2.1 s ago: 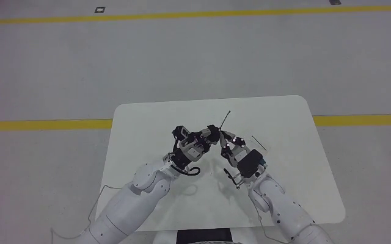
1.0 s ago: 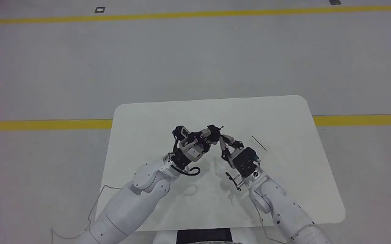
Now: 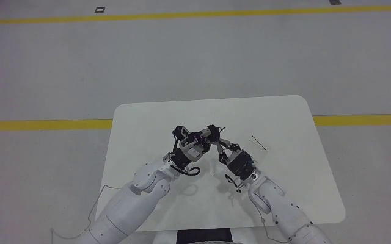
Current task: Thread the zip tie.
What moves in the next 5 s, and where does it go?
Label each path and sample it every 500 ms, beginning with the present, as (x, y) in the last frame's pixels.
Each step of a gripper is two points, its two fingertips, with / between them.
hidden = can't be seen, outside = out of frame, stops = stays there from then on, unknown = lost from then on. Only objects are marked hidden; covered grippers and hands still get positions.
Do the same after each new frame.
black zip tie: (220, 135) (223, 131) (225, 131) (224, 131) (222, 135) (221, 138) (223, 138) (230, 134) (231, 134) (230, 135) (228, 136)
left gripper: (214, 127)/(218, 131) (214, 127)/(218, 131) (214, 127)/(218, 131) (214, 127)/(218, 131) (214, 127)/(218, 131) (214, 127)/(218, 131) (214, 127)/(218, 131) (214, 127)/(218, 131) (214, 127)/(218, 131) (210, 123)/(221, 135) (208, 119)/(223, 138)
right gripper: (216, 139)/(218, 138) (217, 139)/(224, 134) (217, 139)/(228, 129) (222, 133)/(224, 132) (220, 136)/(222, 136) (220, 138)/(221, 137) (222, 138)/(223, 137) (226, 135)/(229, 134) stops

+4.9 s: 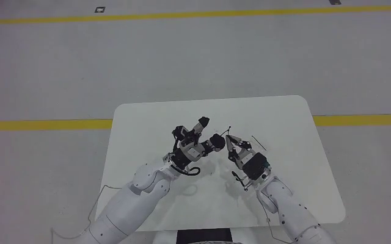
left gripper: (206, 118)/(223, 139) (213, 123)/(221, 134) (214, 124)/(221, 133) (215, 124)/(221, 134) (215, 124)/(222, 134) (215, 125)/(221, 136) (215, 129)/(219, 133) stops

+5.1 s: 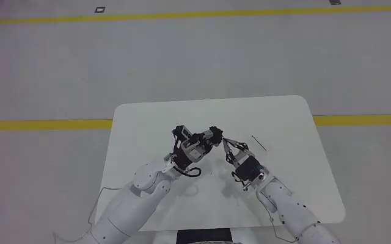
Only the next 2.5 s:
black zip tie: (223, 138) (224, 138) (211, 124) (207, 125) (202, 126) (200, 127)
black zip tie: (215, 133) (215, 131) (202, 119) (195, 118) (189, 118) (186, 118)
left gripper: (217, 128)/(221, 132) (214, 126)/(219, 129) (199, 120)/(203, 123) (192, 120)/(195, 122) (184, 121)/(187, 122) (180, 121)/(183, 122)
right gripper: (222, 138)/(224, 138) (223, 137)/(225, 137) (242, 135)/(266, 121) (257, 126)/(275, 117) (271, 117)/(284, 114) (280, 111)/(290, 112)

